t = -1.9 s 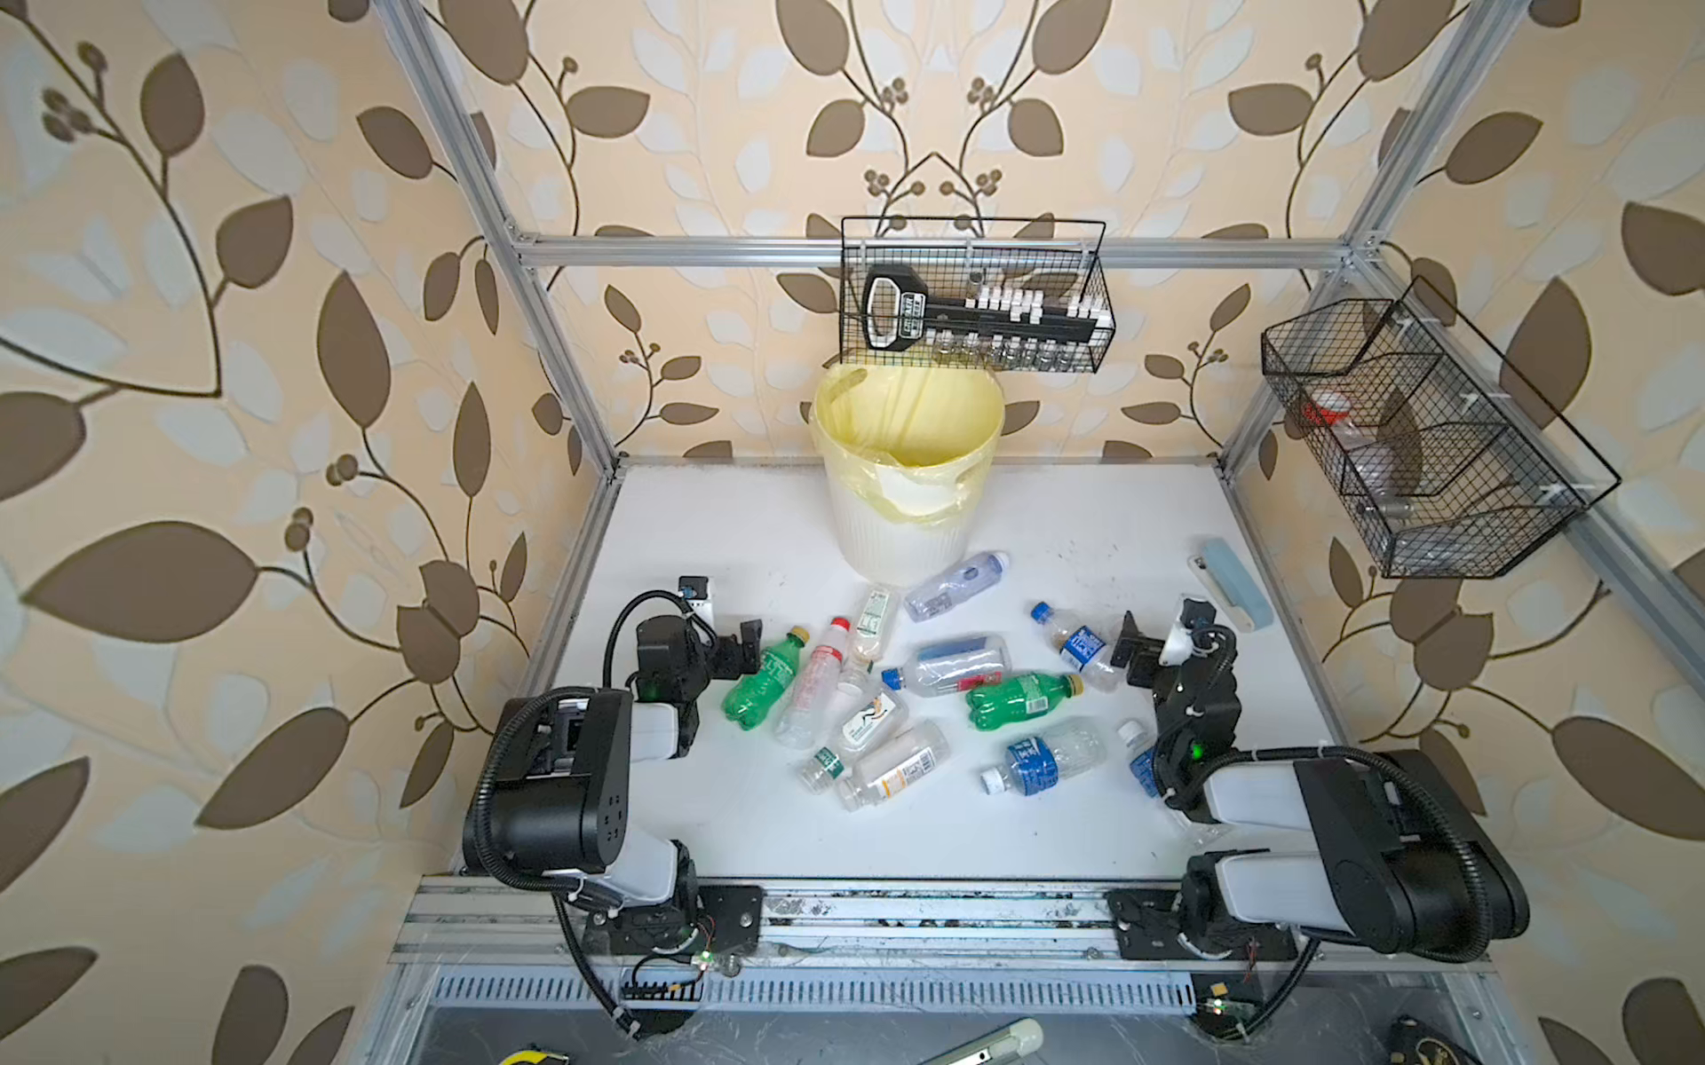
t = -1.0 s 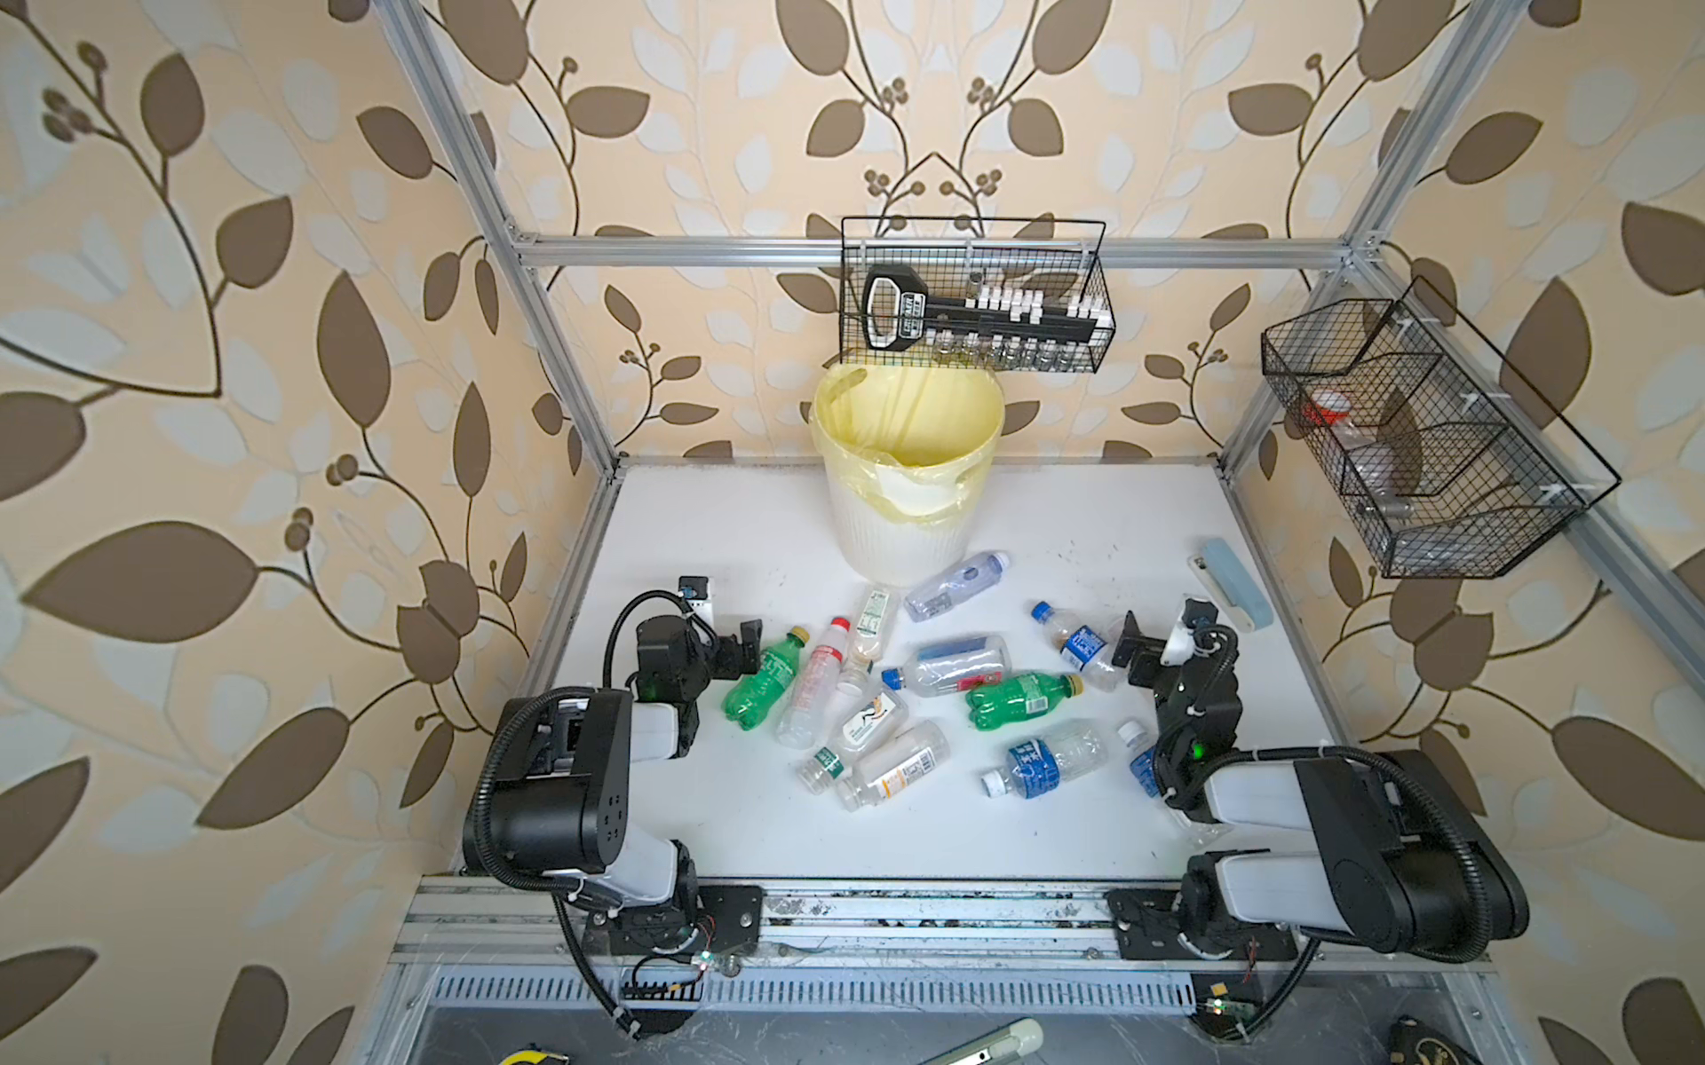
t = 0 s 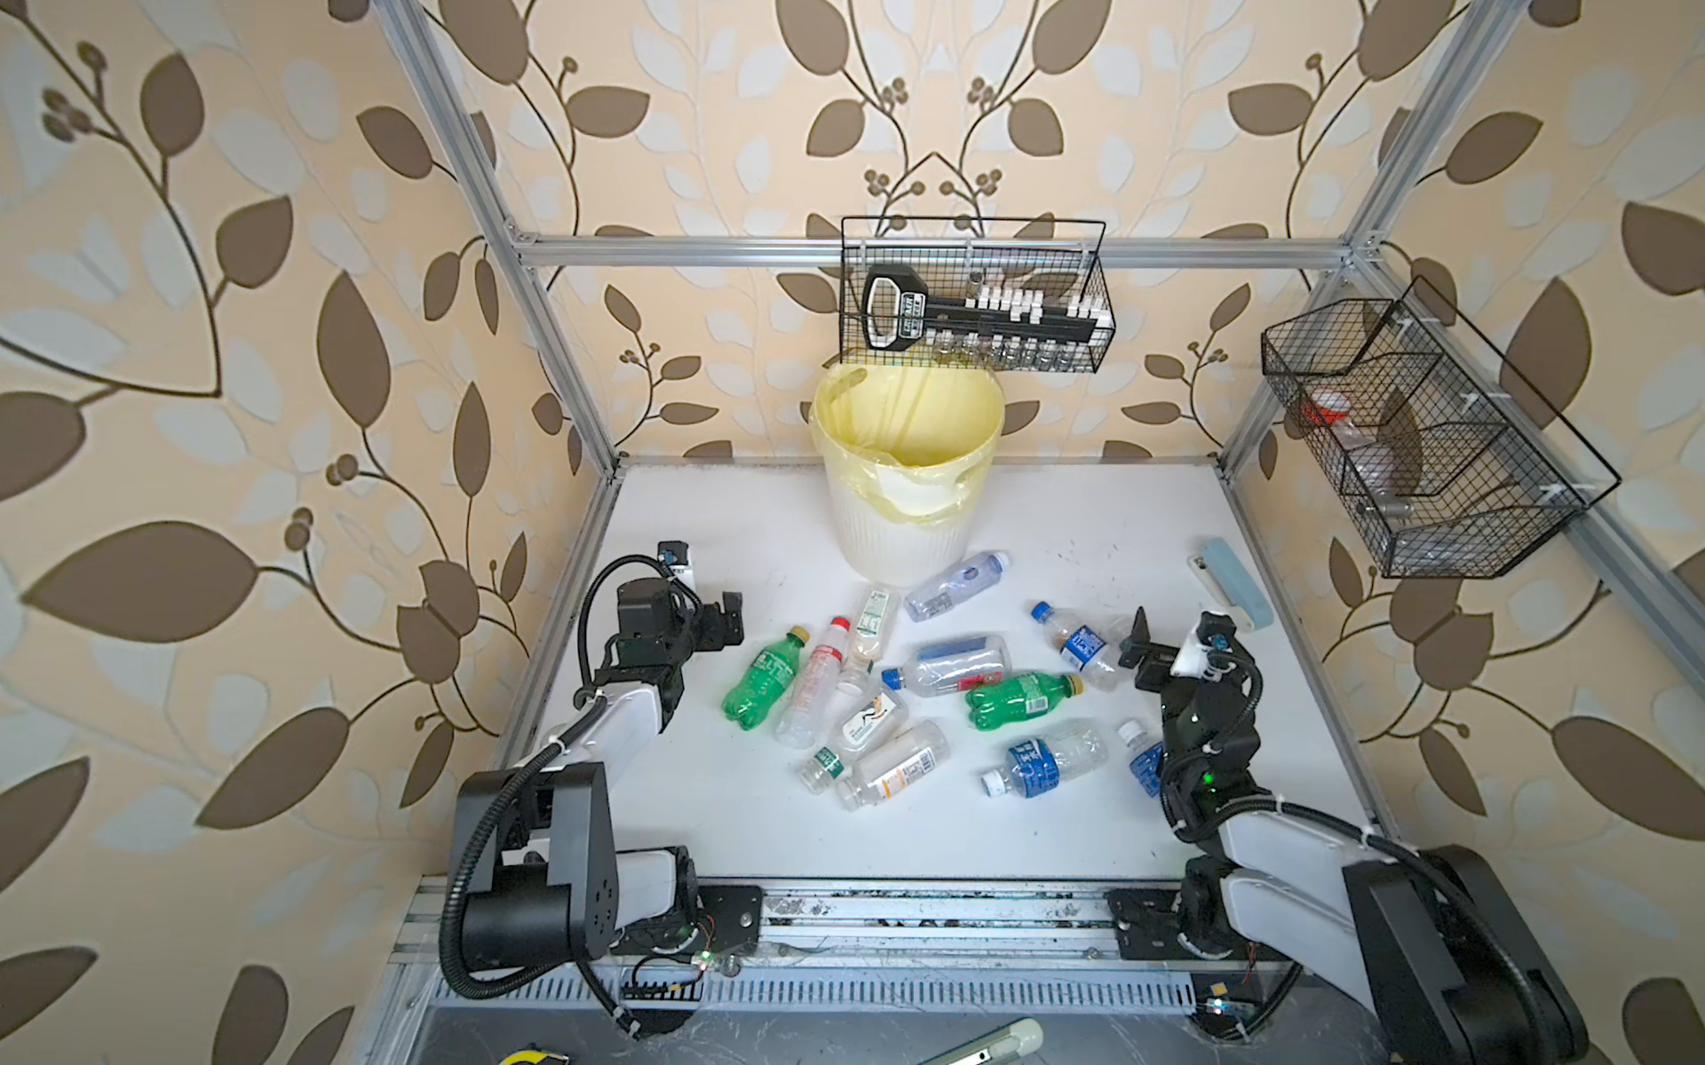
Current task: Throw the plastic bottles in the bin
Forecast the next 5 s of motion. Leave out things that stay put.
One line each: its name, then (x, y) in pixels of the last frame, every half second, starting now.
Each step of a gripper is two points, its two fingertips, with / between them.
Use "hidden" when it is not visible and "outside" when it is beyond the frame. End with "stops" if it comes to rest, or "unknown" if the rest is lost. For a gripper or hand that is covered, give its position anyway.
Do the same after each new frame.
green bottle with yellow cap: (765, 679) (765, 679) (765, 679) (765, 679) (765, 679) (765, 679) (765, 679) (754, 671) (746, 626) (741, 548) (730, 482)
robot's left gripper: (675, 599)/(739, 597) (682, 600)/(746, 603) (699, 613)/(760, 628) (714, 649)/(769, 670) (714, 668)/(766, 689) (722, 671)/(773, 696) (728, 679)/(772, 698) (737, 684)/(768, 698) (729, 640)/(763, 655) (719, 573)/(757, 583) (715, 507)/(757, 515)
robot's right gripper: (1140, 611)/(1216, 624) (1143, 596)/(1219, 609) (1100, 604)/(1170, 610) (1058, 627)/(1124, 625) (1057, 636)/(1124, 634) (1061, 634)/(1129, 636) (1066, 628)/(1134, 633) (1066, 629)/(1134, 635) (1079, 631)/(1147, 639) (1090, 634)/(1160, 643) (1091, 633)/(1160, 644)

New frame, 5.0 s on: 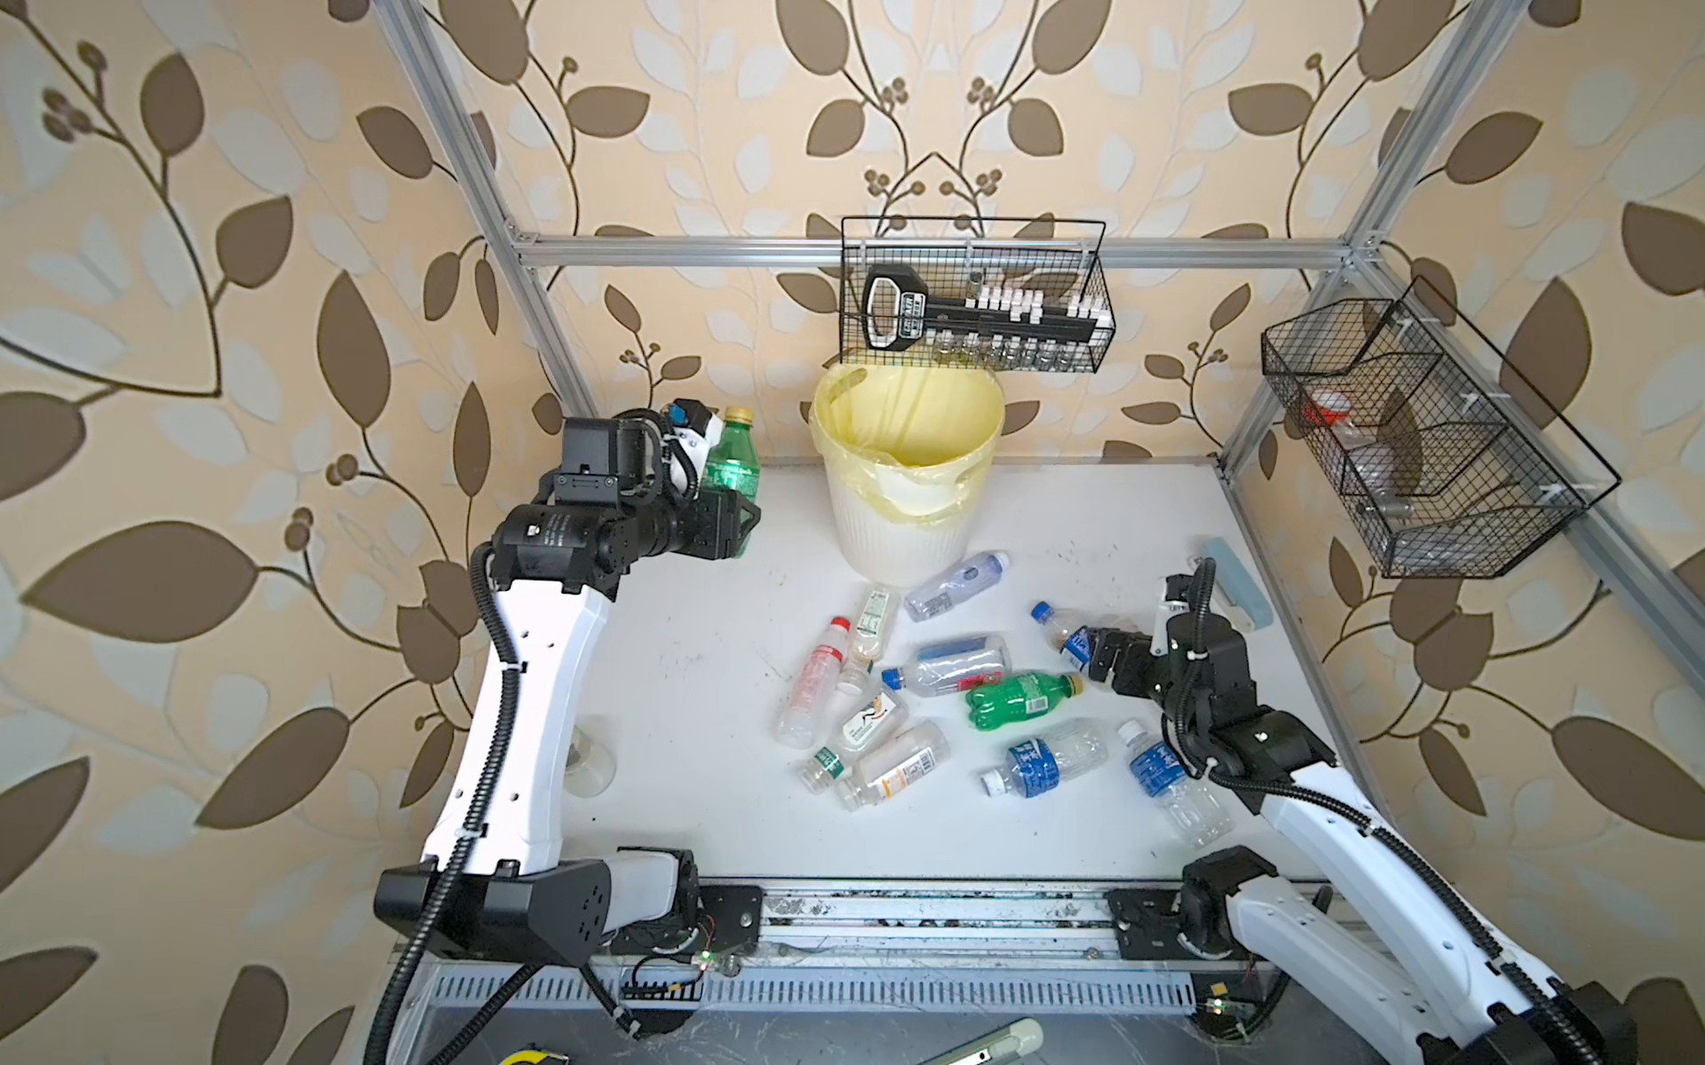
green bottle with yellow cap: (730, 482) (733, 501) (828, 410) hidden hidden hidden hidden hidden hidden hidden hidden
robot's left gripper: (715, 507)/(757, 515) (727, 522)/(768, 527) (819, 435)/(858, 437) (826, 374)/(894, 375) (767, 422)/(843, 440) (760, 514)/(830, 543) (754, 572)/(817, 607) (734, 593)/(797, 621) (711, 605)/(775, 622) (700, 608)/(764, 621) (697, 609)/(760, 620)
robot's right gripper: (1091, 633)/(1160, 644) (1093, 628)/(1162, 642) (1099, 626)/(1167, 641) (1107, 630)/(1176, 649) (1108, 632)/(1175, 654) (1117, 656)/(1183, 687) (1103, 672)/(1164, 713) (1081, 703)/(1137, 751) (1060, 719)/(1113, 771) (1043, 738)/(1089, 787) (1042, 741)/(1075, 780)

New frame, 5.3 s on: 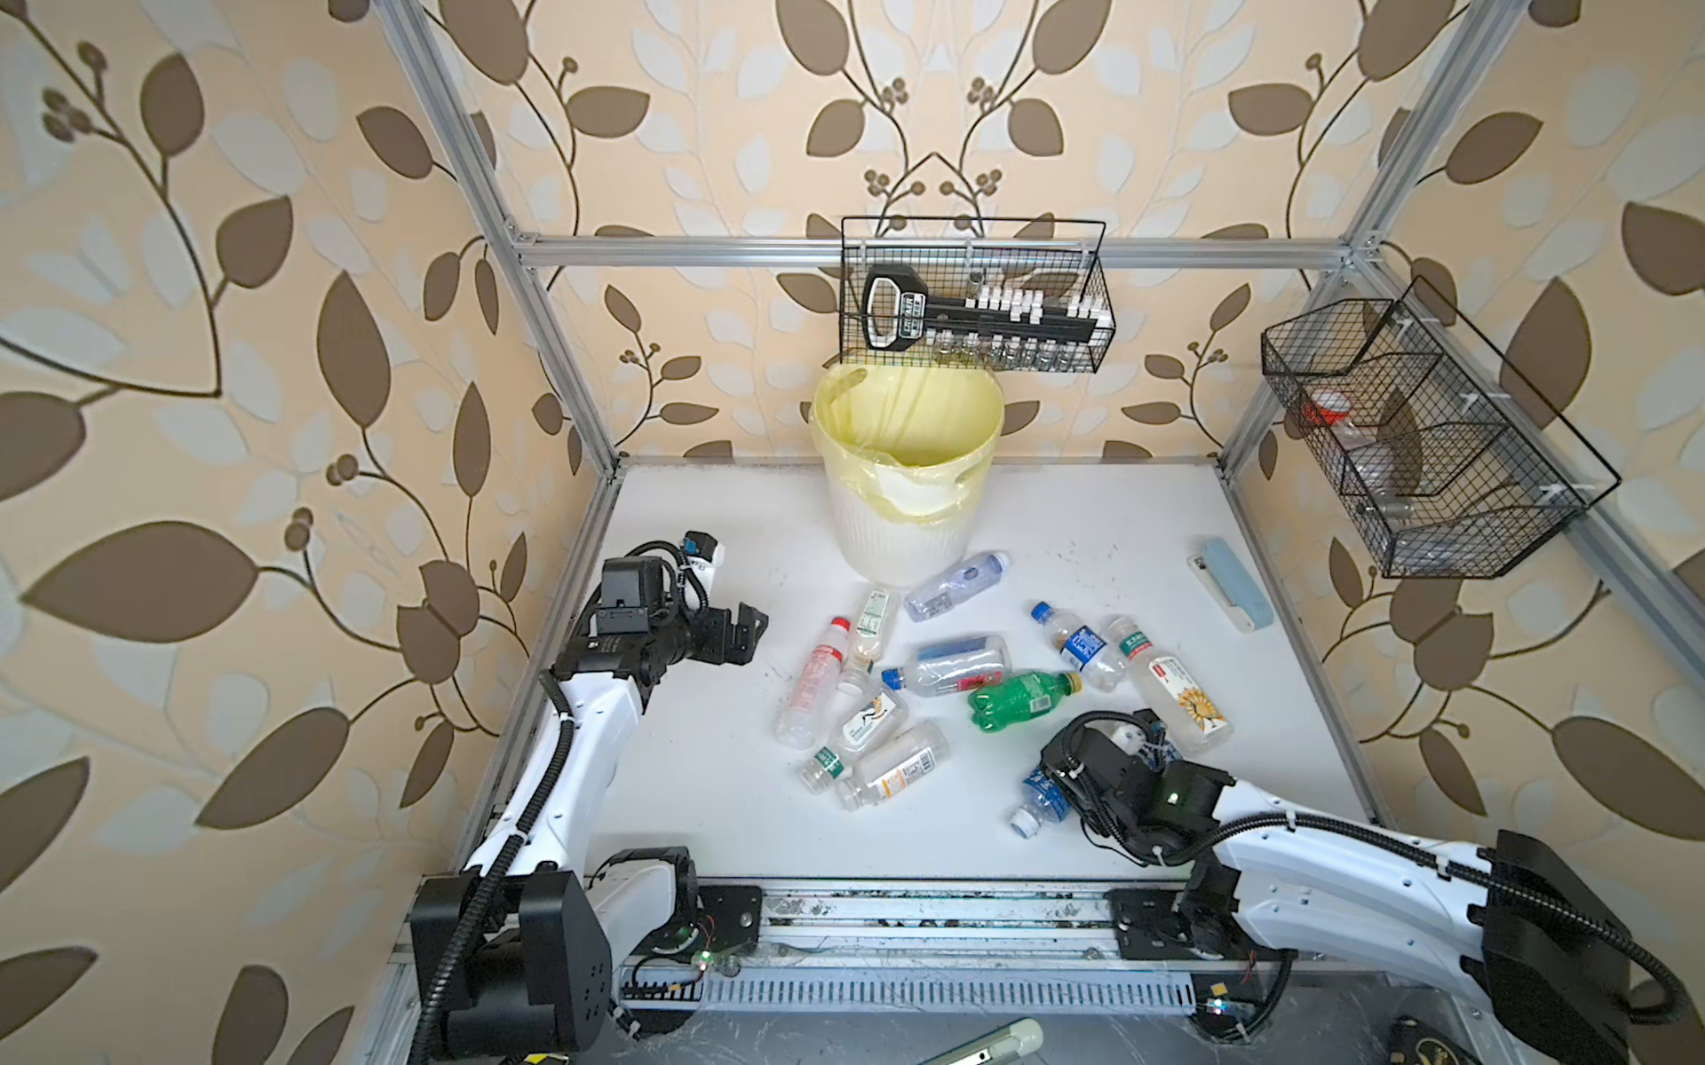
clear bottle with blue label: (1066, 777) (1079, 777) (1060, 743) (1068, 694) (1058, 638) (1045, 584) (1040, 541) (1030, 515) (949, 362) hidden hidden
robot's right gripper: (1047, 752)/(1077, 786) (1062, 755)/(1084, 777) (1041, 722)/(1069, 737) (1048, 677)/(1076, 687) (1034, 628)/(1061, 635) (1022, 578)/(1048, 585) (1014, 505)/(1039, 512) (1019, 527)/(1044, 532) (929, 292)/(984, 317) (986, 368)/(1046, 386) (993, 511)/(1052, 521)

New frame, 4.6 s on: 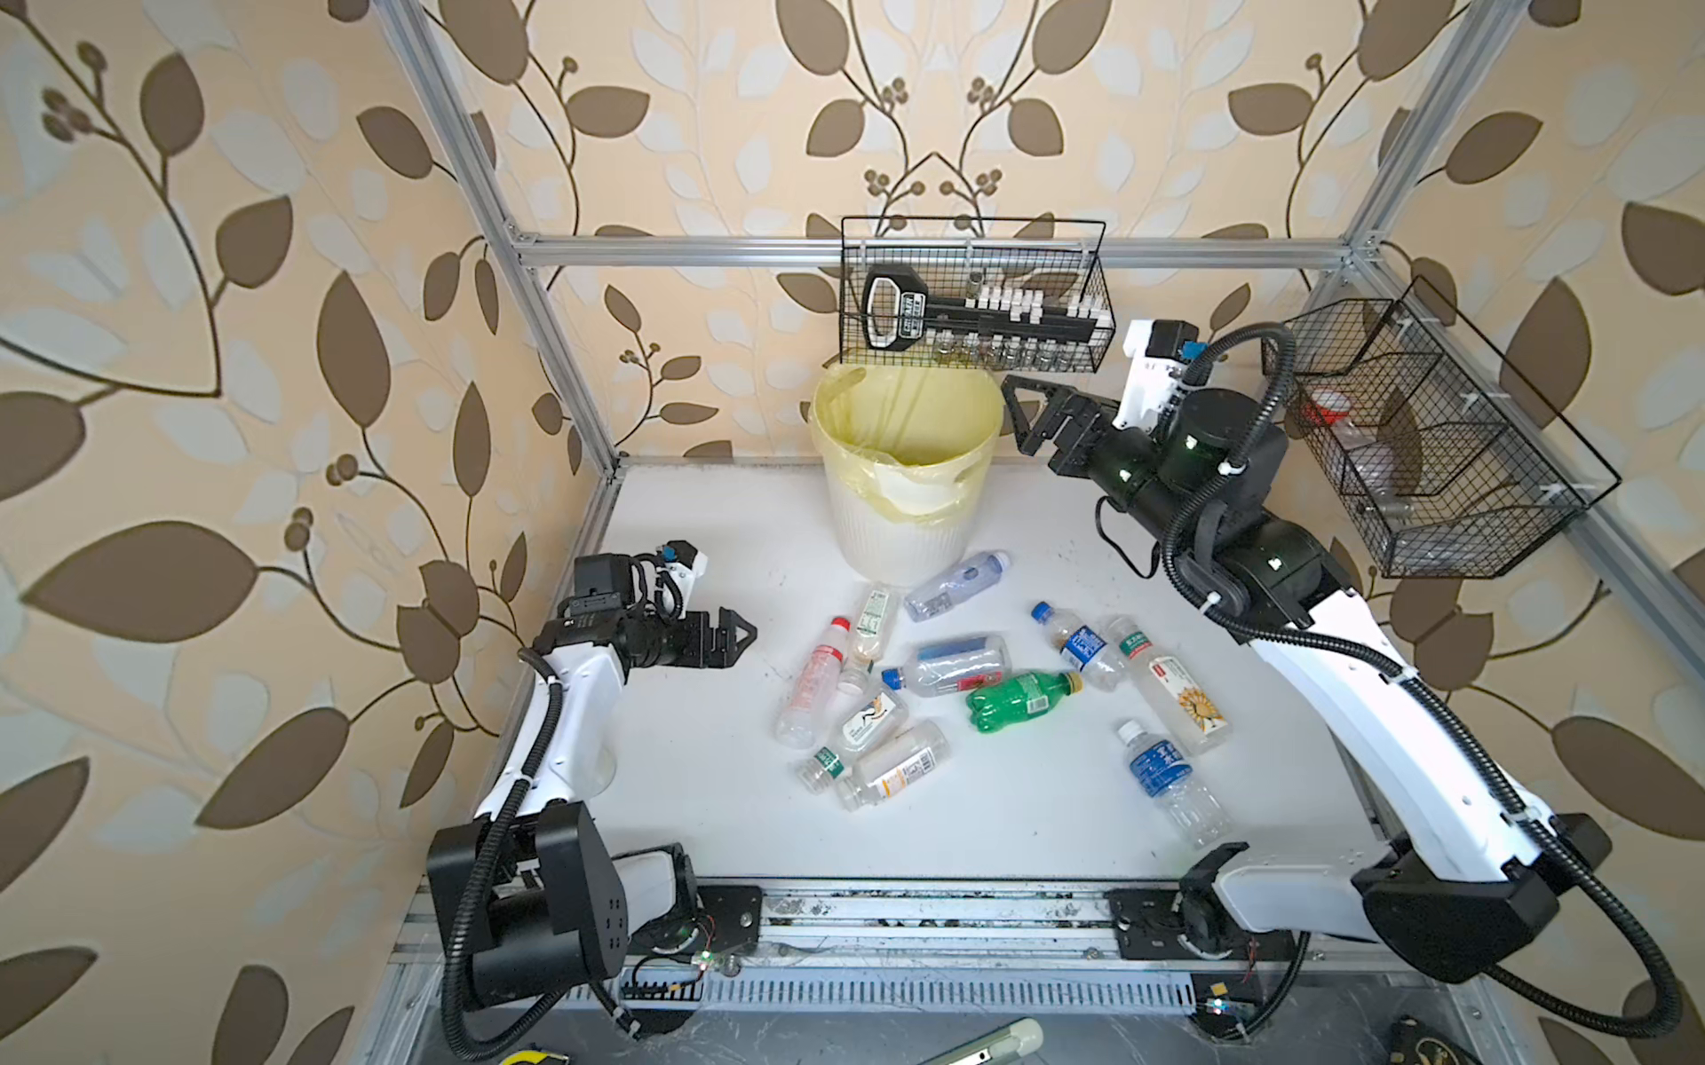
robot's left gripper: (697, 631)/(752, 633) (703, 636)/(757, 637) (711, 635)/(763, 636) (745, 646)/(796, 660) (763, 661)/(815, 688) (768, 686)/(818, 720) (769, 696)/(819, 729) (769, 700)/(816, 728) (769, 700)/(806, 722) (773, 703)/(800, 719) (763, 686)/(789, 703)
robot's right gripper: (1006, 383)/(1065, 398) (999, 523)/(1057, 534) (997, 588)/(1055, 601) (1015, 612)/(1074, 631) (1019, 631)/(1078, 652) (1021, 634)/(1082, 655) (1023, 638)/(1084, 660) stops

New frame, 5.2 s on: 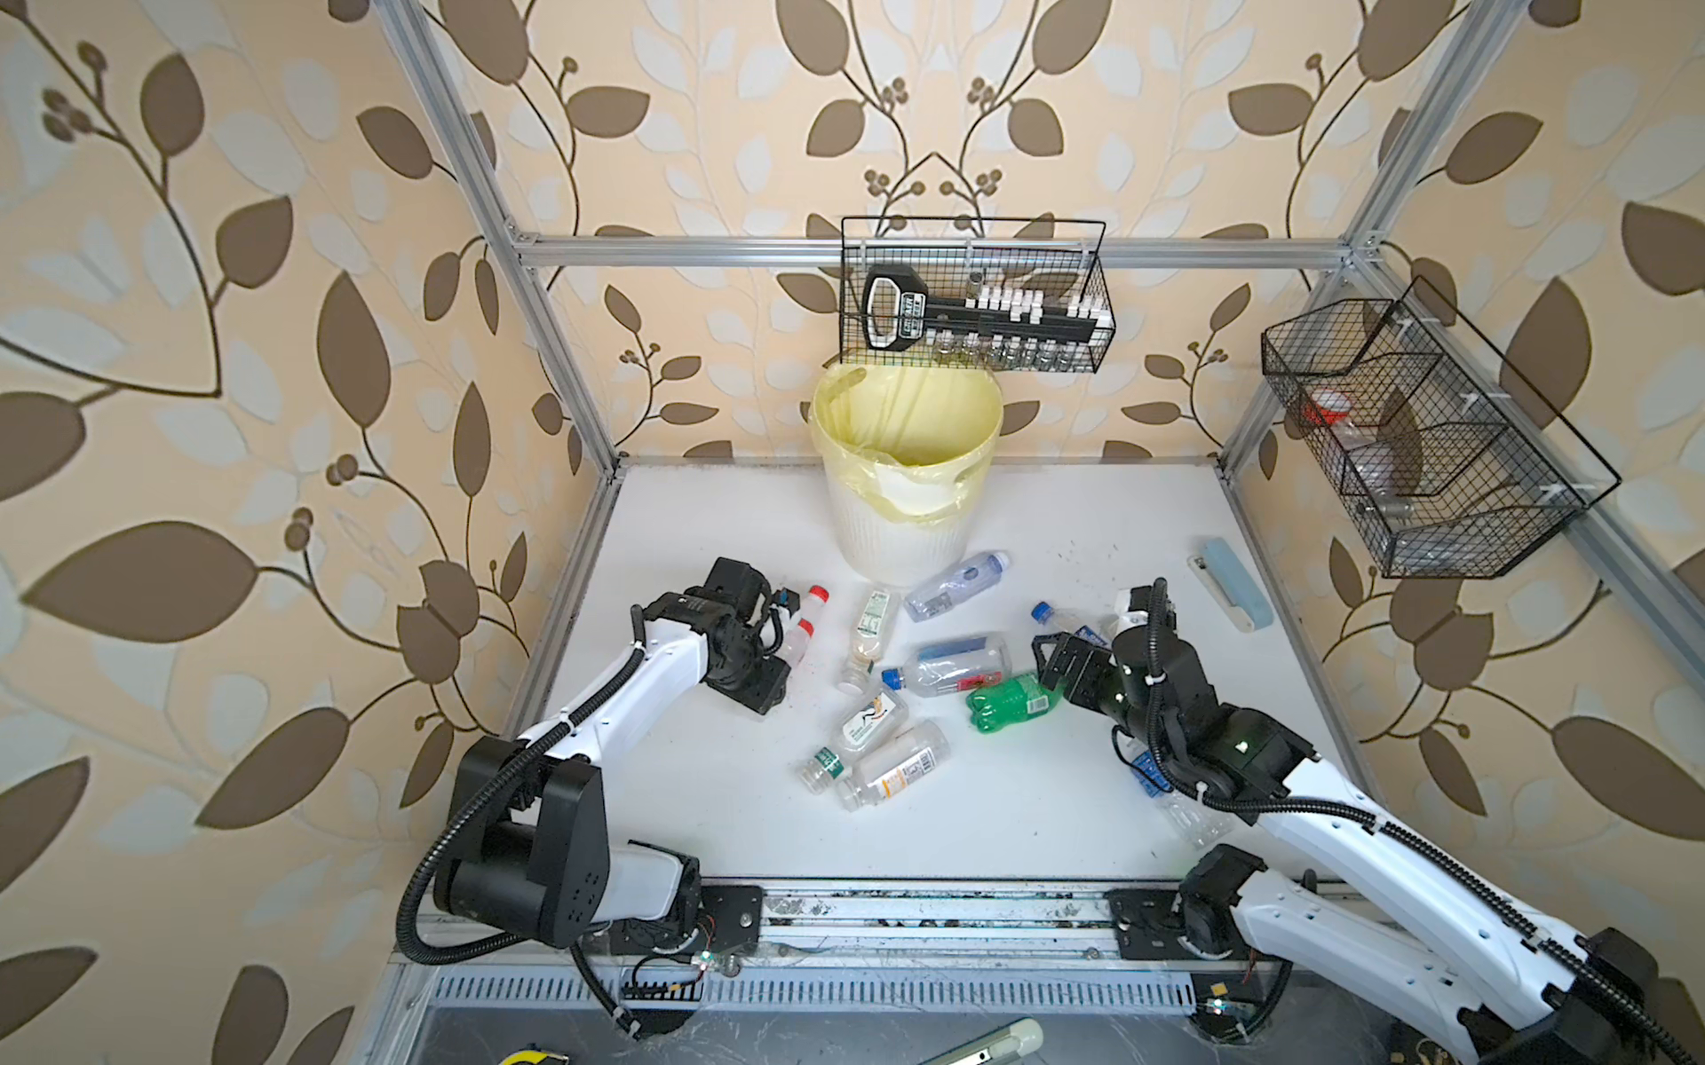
clear bottle with red cap: (786, 650) (751, 604) (746, 538) (735, 482) (754, 402) (906, 428) hidden hidden hidden hidden hidden
robot's left gripper: (751, 683)/(779, 697) (730, 650)/(759, 656) (729, 590)/(758, 595) (721, 537)/(753, 540) (720, 505)/(753, 507) (841, 383)/(903, 386) (777, 335)/(853, 341) (757, 457)/(830, 472) (746, 529)/(817, 552) (746, 582)/(811, 611) (735, 624)/(798, 654)
robot's right gripper: (1036, 642)/(1095, 665) (1039, 645)/(1098, 670) (1046, 642)/(1105, 669) (1049, 642)/(1107, 669) (1050, 643)/(1108, 670) (1053, 641)/(1111, 670) (1058, 637)/(1116, 666) (1061, 644)/(1119, 677) (1066, 650)/(1127, 683) (1072, 666)/(1138, 698) (1050, 671)/(1110, 710)

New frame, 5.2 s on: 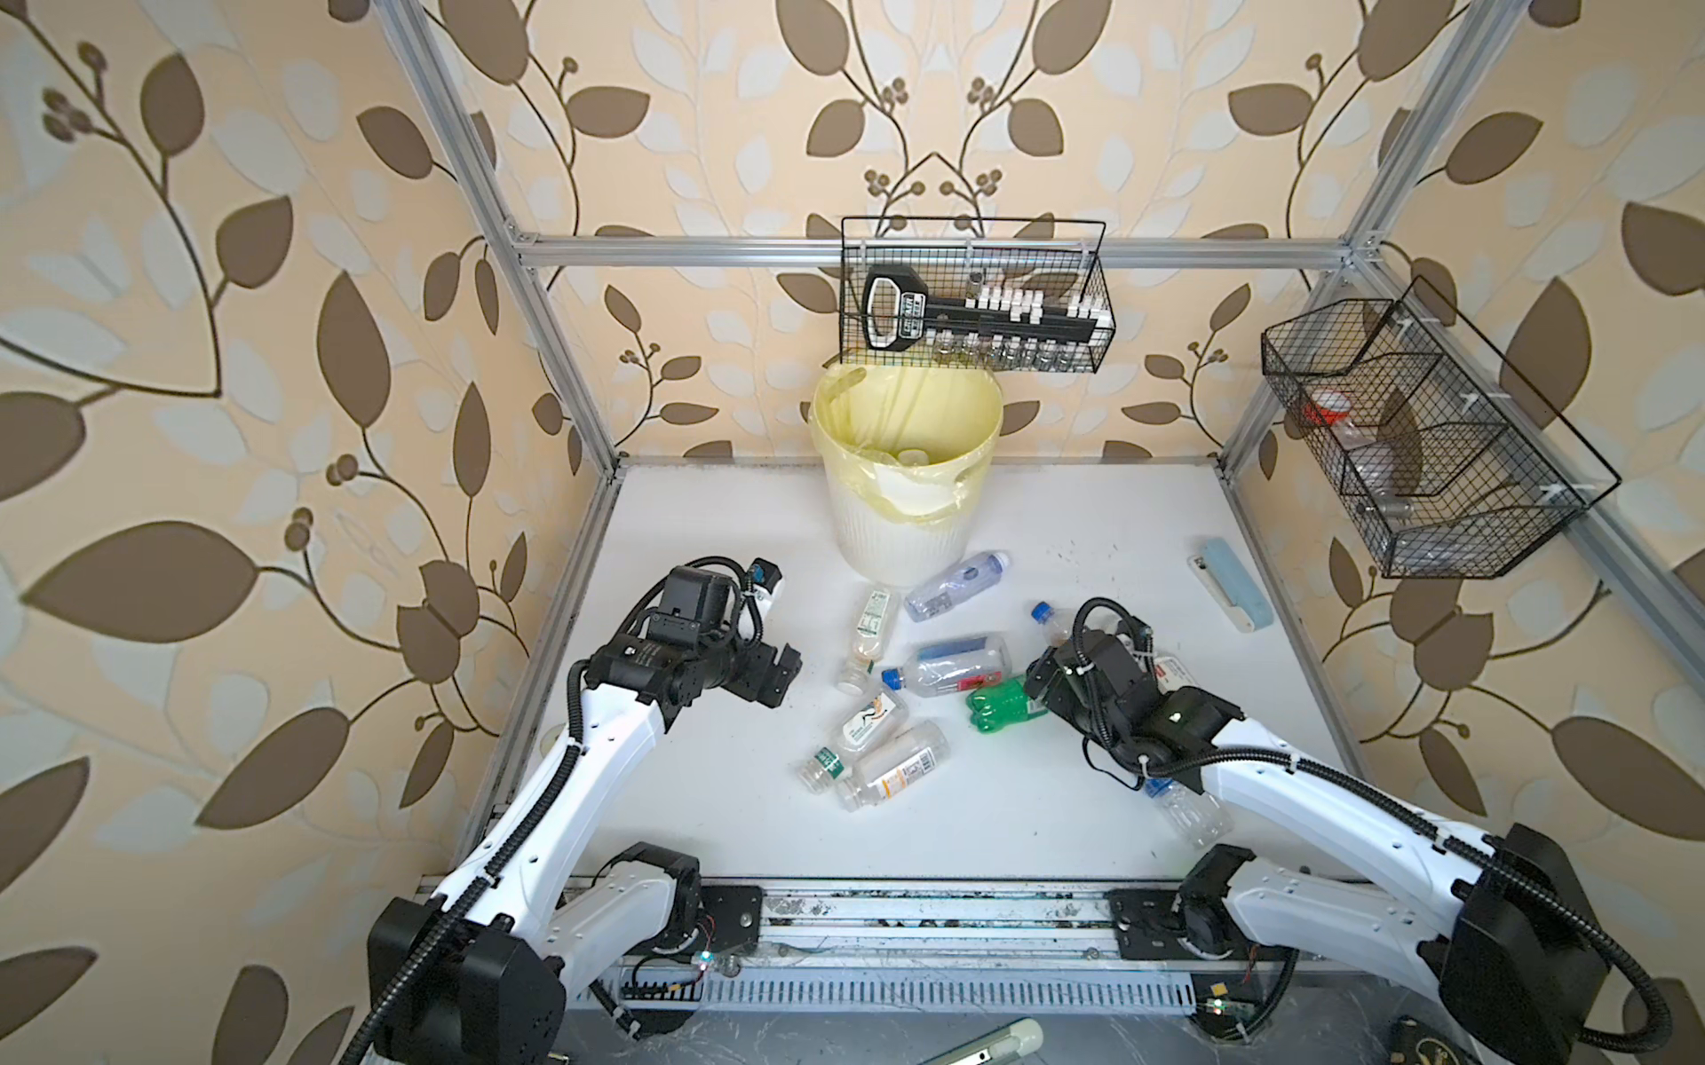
green bottle with yellow cap: (1020, 698) (1020, 698) (1022, 700) (1033, 712) (1052, 714) (1048, 700) (1044, 685) (1037, 653) (1026, 596) (1021, 575) (1018, 556)
robot's left gripper: (735, 636)/(796, 666) (727, 649)/(787, 673) (726, 652)/(786, 674) (725, 653)/(784, 674) (723, 654)/(782, 675) (721, 660)/(779, 678) stops
robot's right gripper: (1032, 669)/(1089, 710) (1014, 674)/(1066, 716) (1012, 683)/(1055, 722) (1017, 694)/(1052, 726) (1032, 698)/(1061, 723) (1024, 694)/(1052, 712) (1026, 683)/(1054, 695) (1020, 658)/(1048, 668) (1006, 594)/(1031, 602) (1015, 544)/(1039, 553) (988, 532)/(1011, 541)

